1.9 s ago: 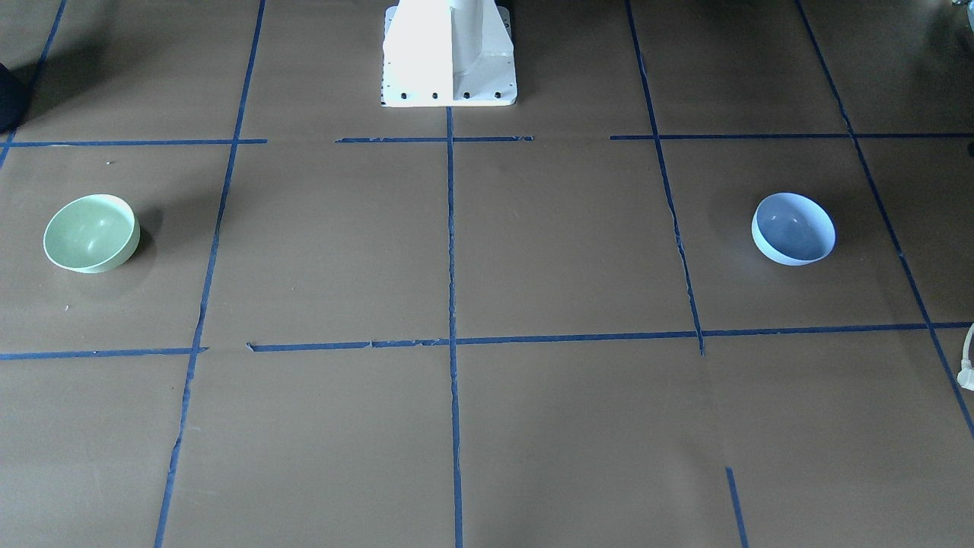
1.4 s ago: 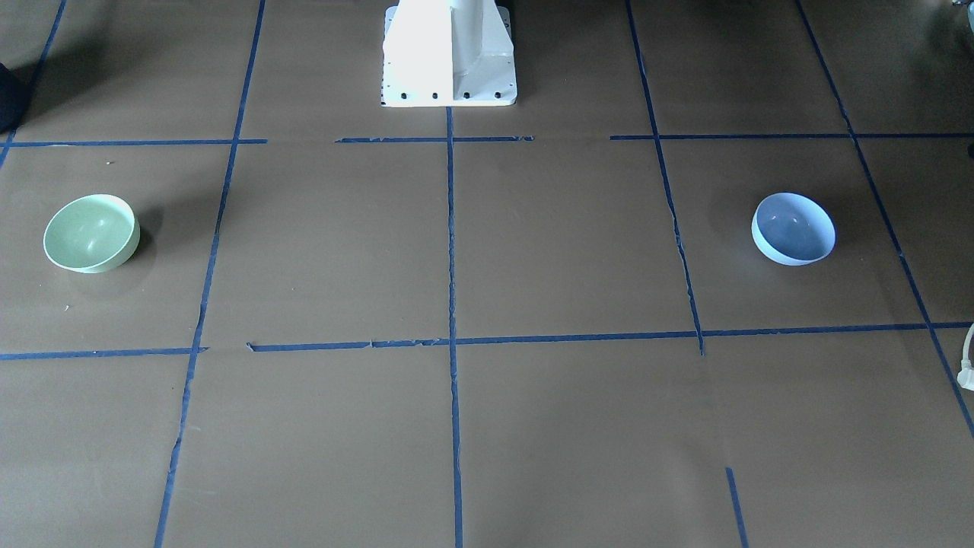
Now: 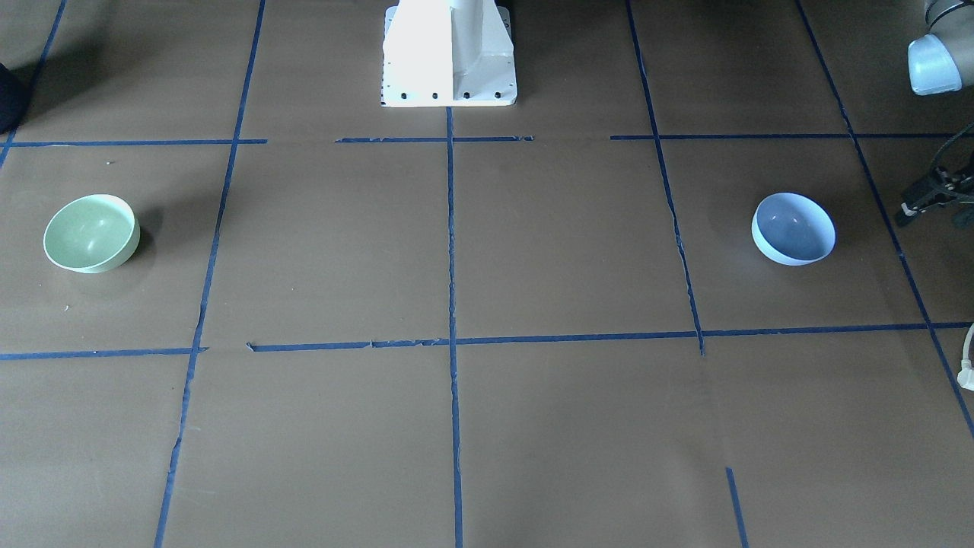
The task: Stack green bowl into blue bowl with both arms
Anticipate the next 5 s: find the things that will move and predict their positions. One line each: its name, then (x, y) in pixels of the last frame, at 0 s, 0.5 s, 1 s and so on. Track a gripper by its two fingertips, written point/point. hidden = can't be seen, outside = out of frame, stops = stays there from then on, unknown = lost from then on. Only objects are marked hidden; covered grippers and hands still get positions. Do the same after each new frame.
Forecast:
blue bowl: (793, 230) (793, 230) (782, 228) (769, 225) (669, 228) (567, 230) (465, 233) (457, 230) stops
robot's left gripper: (966, 224)/(910, 222) (876, 246)/(827, 246) (845, 242)/(806, 242) (803, 232)/(801, 231) (722, 259)/(719, 259) (544, 246)/(542, 246) (498, 233)/(496, 233) (491, 227)/(488, 228) (523, 226)/(496, 227) (731, 224)/(671, 216) outside/(924, 176)
robot's right gripper: outside outside outside outside outside outside outside outside outside outside (13, 210)/outside

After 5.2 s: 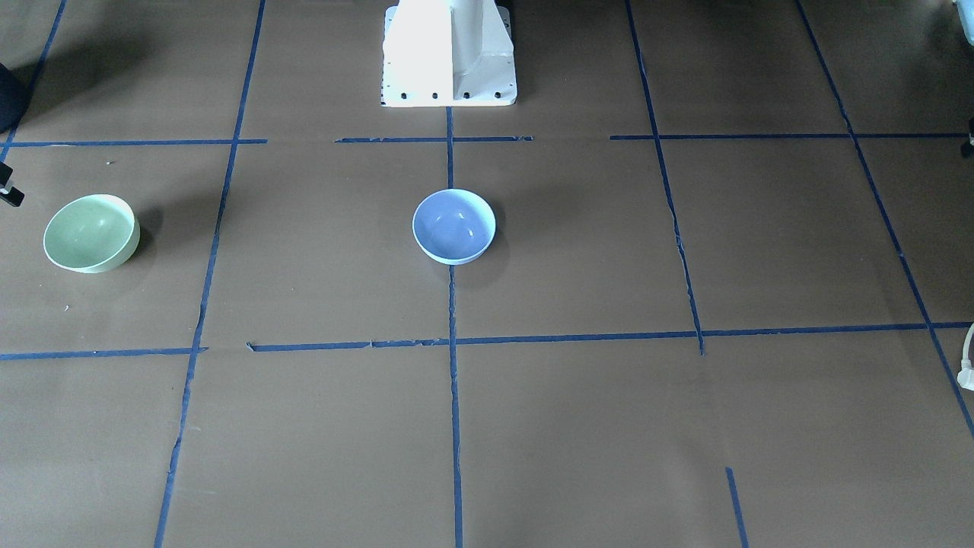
green bowl: (91, 234) (91, 234) (93, 234) (117, 228) (161, 223) (319, 231) (375, 227) (431, 223) (455, 221) stops
robot's right gripper: (22, 202)/outside (50, 208)/outside (82, 241)/(39, 243) (76, 229)/(65, 230) (122, 227)/(120, 227) (293, 225)/(291, 225) (413, 201)/(411, 201) (423, 208)/(421, 208) (421, 207)/(419, 206) (429, 212)/(401, 205) (278, 268)/(217, 263)

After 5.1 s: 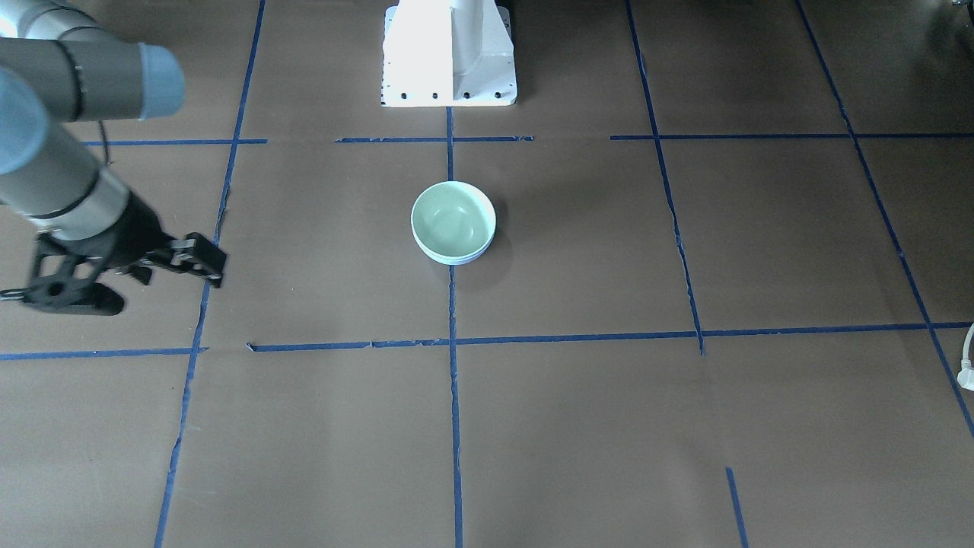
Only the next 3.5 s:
robot's right gripper: (227, 278)/(162, 276) outside outside stops

